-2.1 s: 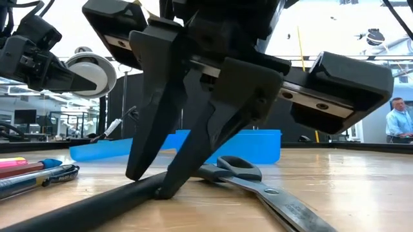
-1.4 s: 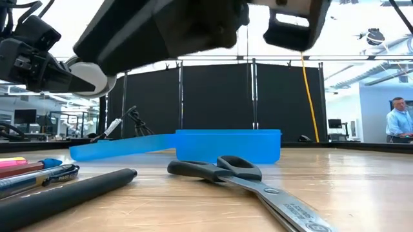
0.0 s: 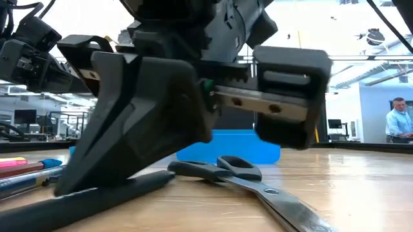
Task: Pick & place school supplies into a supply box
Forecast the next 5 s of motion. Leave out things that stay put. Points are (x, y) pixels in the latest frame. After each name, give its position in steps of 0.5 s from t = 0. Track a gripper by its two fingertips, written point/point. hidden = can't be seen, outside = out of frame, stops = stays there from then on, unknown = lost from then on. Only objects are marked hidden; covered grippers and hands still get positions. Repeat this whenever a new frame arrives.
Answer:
black Scale pen: (84, 202) (95, 204) (92, 203) (92, 203) (92, 203) (92, 203) (91, 203) (88, 199) (83, 185) (84, 177) (94, 132)
clear and black Pilot gel pen: (35, 180) (35, 180) (35, 180) (35, 180) (35, 180) (35, 180) (35, 180) (38, 179) (51, 176) (55, 177) (55, 177)
left gripper: (94, 90)/(92, 89) (94, 88)/(86, 90) (94, 78)/(64, 90) (110, 54)/(82, 69) (159, 69)/(148, 73) (165, 102)/(146, 111) (175, 182)/(147, 174) (165, 187)/(142, 180) (155, 186)/(140, 179) (156, 179)/(149, 175) (173, 137)/(167, 134)
right gripper: (57, 192)/(65, 195) (79, 195)/(86, 197) outside outside outside outside outside outside outside outside outside

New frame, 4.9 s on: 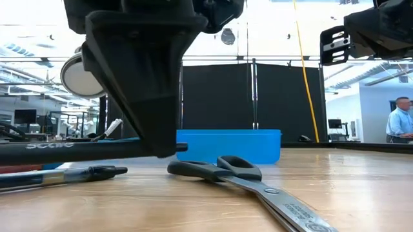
black Scale pen: (89, 151) (116, 59) (174, 70) (231, 81) (226, 118) (220, 145) (217, 155) hidden hidden hidden hidden
left gripper: (165, 155)/(159, 151) (205, 68)/(199, 64) (222, 73)/(216, 72) (239, 79)/(232, 80) (230, 116)/(224, 116) (222, 142)/(216, 142) (220, 152)/(213, 152) (232, 143)/(204, 144) (156, 6)/(151, 3) (112, 57)/(105, 54) (99, 90)/(92, 87)

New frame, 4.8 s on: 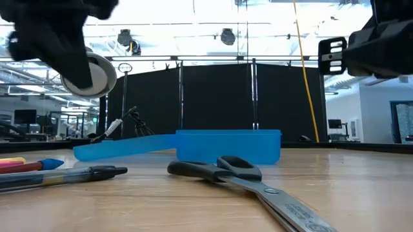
clear and black Pilot gel pen: (55, 177) (55, 177) (55, 177) (55, 177) (52, 176) (46, 176) (45, 176) (45, 176) (45, 182) (44, 187) (39, 184)
left gripper: (86, 87)/(78, 84) (120, 95)/(114, 92) (112, 123)/(107, 118) (104, 150)/(101, 144) (95, 172)/(92, 165) (99, 182)/(93, 175) (113, 184)/(103, 177) (116, 185)/(106, 178) (78, 168)/(79, 163) (41, 161)/(55, 156) (48, 192)/(65, 179)

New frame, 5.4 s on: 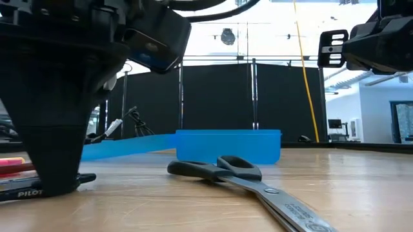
clear and black Pilot gel pen: (40, 186) (40, 186) (40, 186) (40, 186) (47, 185) (55, 183) (52, 182) (48, 183) (51, 178) (63, 156) (76, 135)
left gripper: (59, 193)/(65, 182) (70, 191)/(64, 182) (63, 193)/(56, 183) (35, 198)/(40, 185) (57, 175)/(58, 166) (80, 152)/(76, 147) (72, 162)/(72, 154) (61, 199)/(69, 182) (67, 189)/(72, 179) (100, 165)/(101, 157) (133, 140)/(130, 135)

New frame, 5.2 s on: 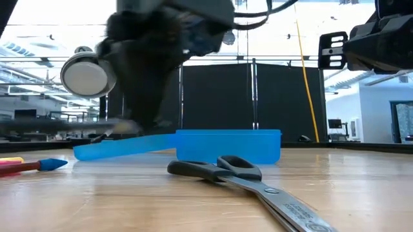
clear and black Pilot gel pen: (81, 126) (130, 132) (179, 138) (218, 143) hidden hidden hidden hidden hidden hidden hidden
red pencil with blue eraser cap: (30, 166) (30, 166) (30, 166) (30, 166) (30, 166) (30, 166) (30, 166) (30, 166) (30, 166) (30, 166) (54, 146)
left gripper: (146, 130)/(142, 126) (172, 133)/(168, 131) (199, 137)/(194, 136) (226, 131)/(218, 133) (226, 73)/(212, 83) (119, 62)/(117, 64) (47, 114)/(59, 109) (70, 131)/(54, 135) (46, 170)/(32, 166) (44, 171)/(35, 166) (71, 152)/(65, 149)

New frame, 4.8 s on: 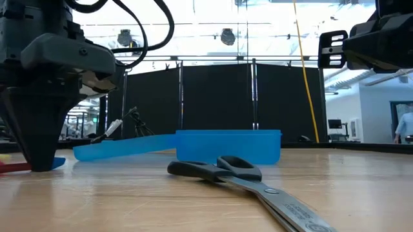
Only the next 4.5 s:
red pencil with blue eraser cap: (29, 166) (92, 117) (155, 69) (199, 67) (213, 125) hidden hidden hidden hidden hidden
left gripper: (42, 171)/(37, 166) (114, 125)/(109, 123) (186, 79)/(180, 80) (228, 69)/(222, 72) (227, 113)/(222, 115) (222, 133)/(217, 134) (216, 145)/(205, 146) (221, 140)/(206, 140) (173, 95)/(167, 92) (121, 58)/(125, 52)

